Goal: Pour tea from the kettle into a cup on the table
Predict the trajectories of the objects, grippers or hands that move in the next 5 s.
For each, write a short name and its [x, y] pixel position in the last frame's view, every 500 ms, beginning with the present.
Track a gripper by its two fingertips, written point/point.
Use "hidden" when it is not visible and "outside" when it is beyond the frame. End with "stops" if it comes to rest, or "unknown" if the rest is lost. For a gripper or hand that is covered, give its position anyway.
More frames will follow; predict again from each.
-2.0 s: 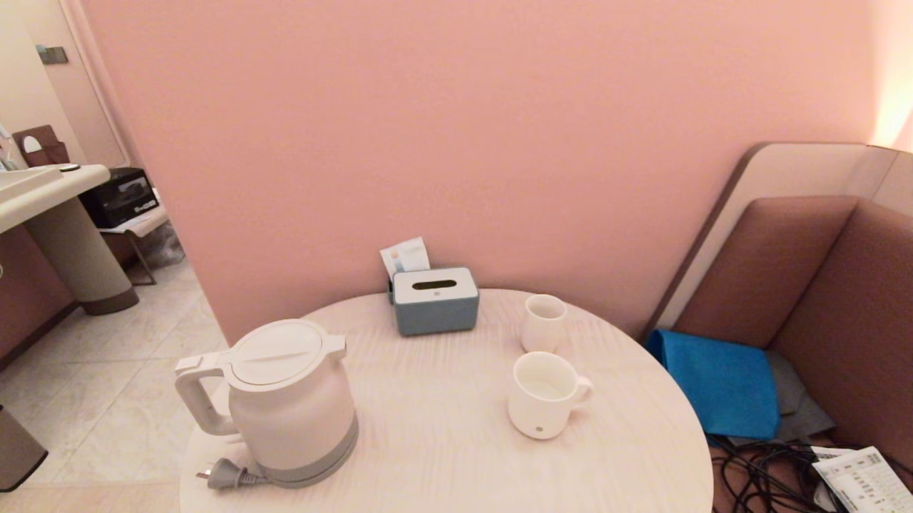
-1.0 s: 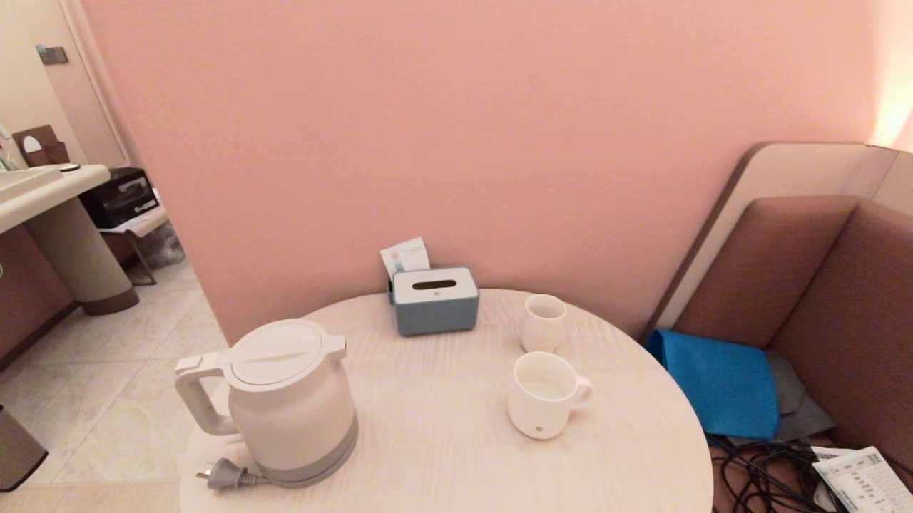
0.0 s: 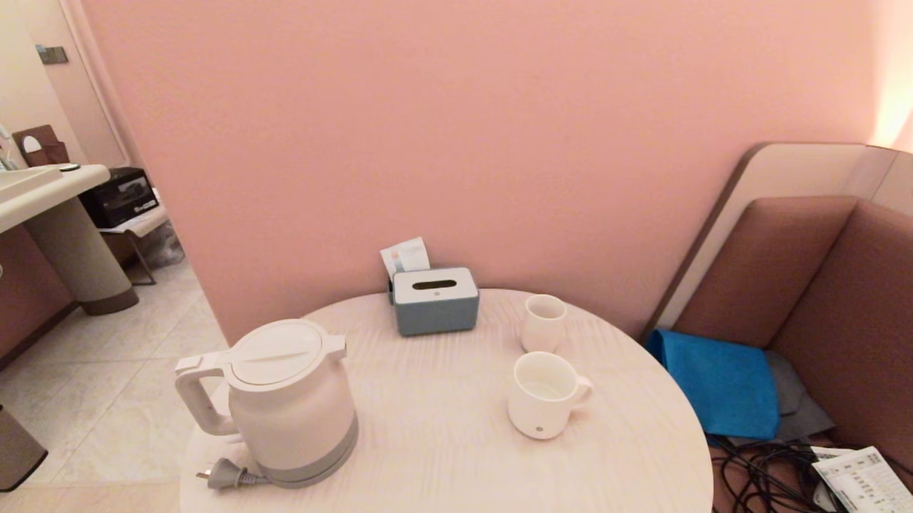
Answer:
robot's right gripper: outside [724, 442]/[726, 442] [678, 423]/[680, 422] [629, 416]/[650, 410] [611, 411]/[651, 402] [596, 397]/[644, 388] [589, 397]/[638, 388] [591, 394]/[642, 382] [586, 402]/[636, 389] [582, 388]/[633, 378] [577, 381]/[628, 371]

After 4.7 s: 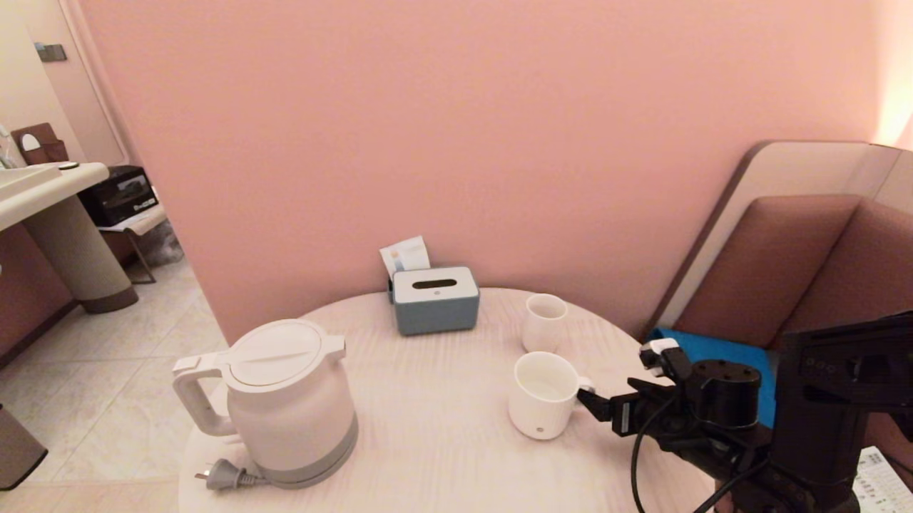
white mug with handle: [545, 395] [545, 395] [545, 394] [545, 393] [545, 393] [545, 393] [551, 392] [558, 390] [564, 389] [568, 388] [573, 388]
robot's right gripper: [580, 385]/[631, 375] [574, 380]/[625, 370] [569, 375]/[620, 365] [568, 372]/[619, 363] [568, 374]/[618, 365] [569, 374]/[619, 365] [569, 374]/[620, 364] [574, 373]/[615, 365] [593, 368]/[597, 368] stops

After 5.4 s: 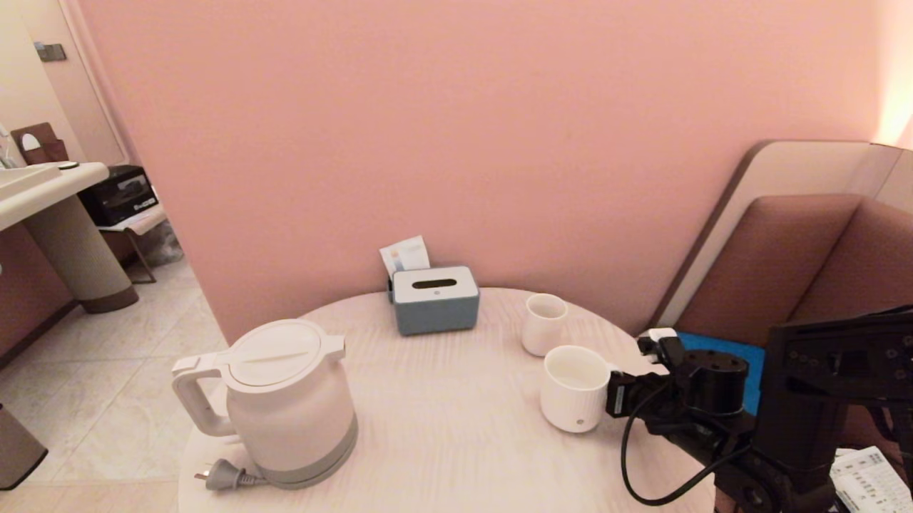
white mug with handle: [576, 388] [599, 360] [614, 333] [618, 307] [623, 280] [618, 273] [608, 286] [605, 289] [602, 279] [593, 276] [593, 273]
robot's right gripper: [605, 365]/[609, 364] [622, 341]/[627, 341] [657, 305]/[661, 305] [673, 269]/[678, 269] [665, 244]/[670, 244] [647, 241]/[652, 239] [638, 257]/[642, 256] [636, 260]/[640, 258] [631, 242]/[635, 241] [619, 240]/[623, 238] [617, 230]/[621, 227]

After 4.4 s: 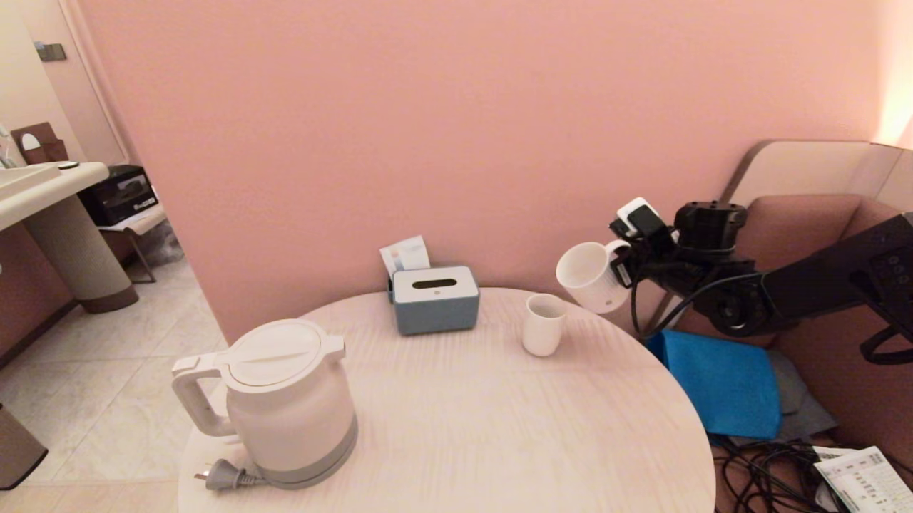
white mug with handle: [593, 276] [593, 272] [591, 276] [587, 278] [591, 277] [594, 271] [595, 262] [591, 255] [590, 247] [588, 240] [585, 252]
robot's right gripper: [622, 239]/[626, 236] [618, 231]/[621, 228] [613, 231]/[616, 228] [606, 231]/[609, 228] [606, 230]/[608, 226] [606, 224]/[609, 220] [606, 212]/[608, 208] [603, 201]/[605, 197] [599, 191]/[601, 187] [598, 186]/[600, 182] [595, 197]/[597, 193]

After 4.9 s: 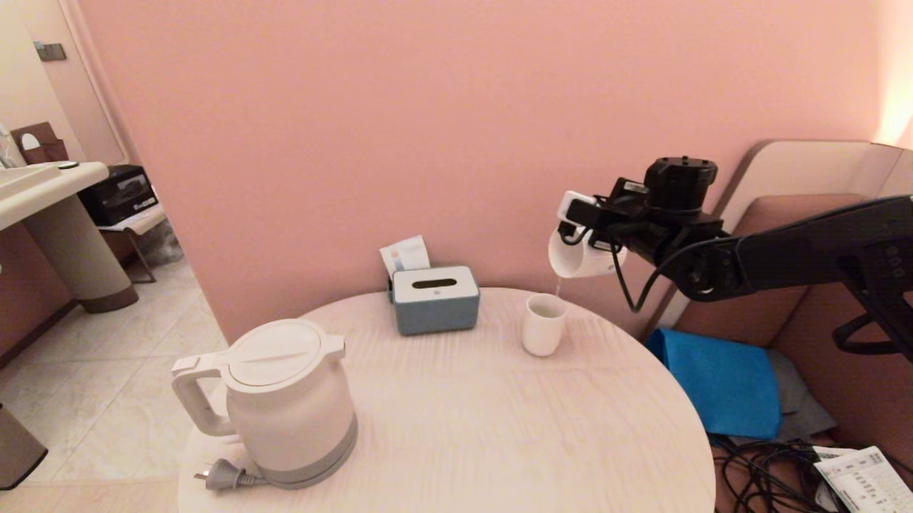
white mug with handle: [586, 251] [580, 259] [576, 266] [576, 269] [575, 266] [570, 262] [585, 268] [577, 249] [584, 267] [590, 324] [590, 376]
robot's right gripper: [595, 196]/[598, 192] [587, 204]/[589, 200] [584, 215]/[585, 211] [582, 216]/[584, 212] [579, 211]/[580, 207] [578, 211]/[580, 207] [603, 223]/[606, 220] [610, 219]/[614, 217] [620, 244]/[624, 244] [638, 310]/[643, 310] [624, 345]/[629, 345]

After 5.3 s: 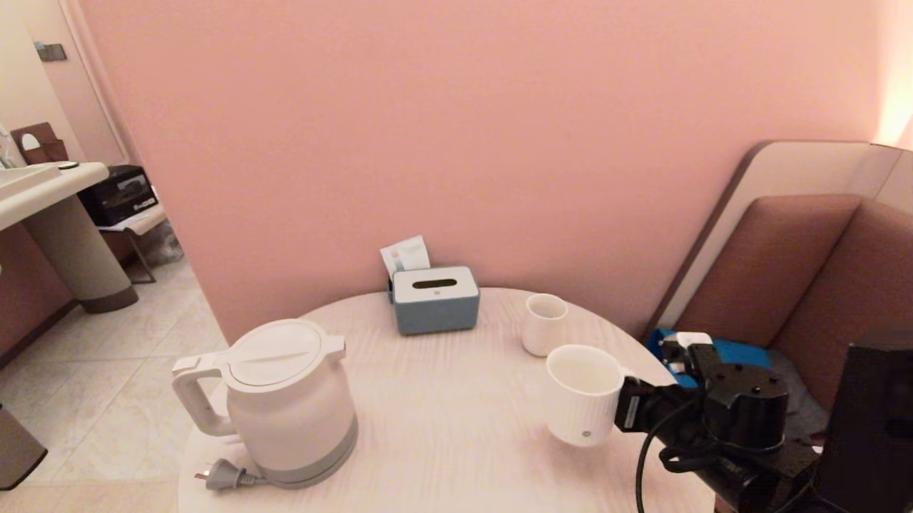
white mug with handle: [585, 395] [570, 423] [566, 419] [563, 421] [555, 424] [548, 427] stops
robot's right gripper: [620, 368]/[625, 368] [603, 399]/[608, 399] [601, 406]/[605, 405] [602, 404]/[606, 404] [594, 404]/[598, 403] [579, 406]/[614, 402] [580, 409]/[632, 402] [604, 431]/[667, 421] [655, 405]/[735, 398] [837, 359]/outside outside

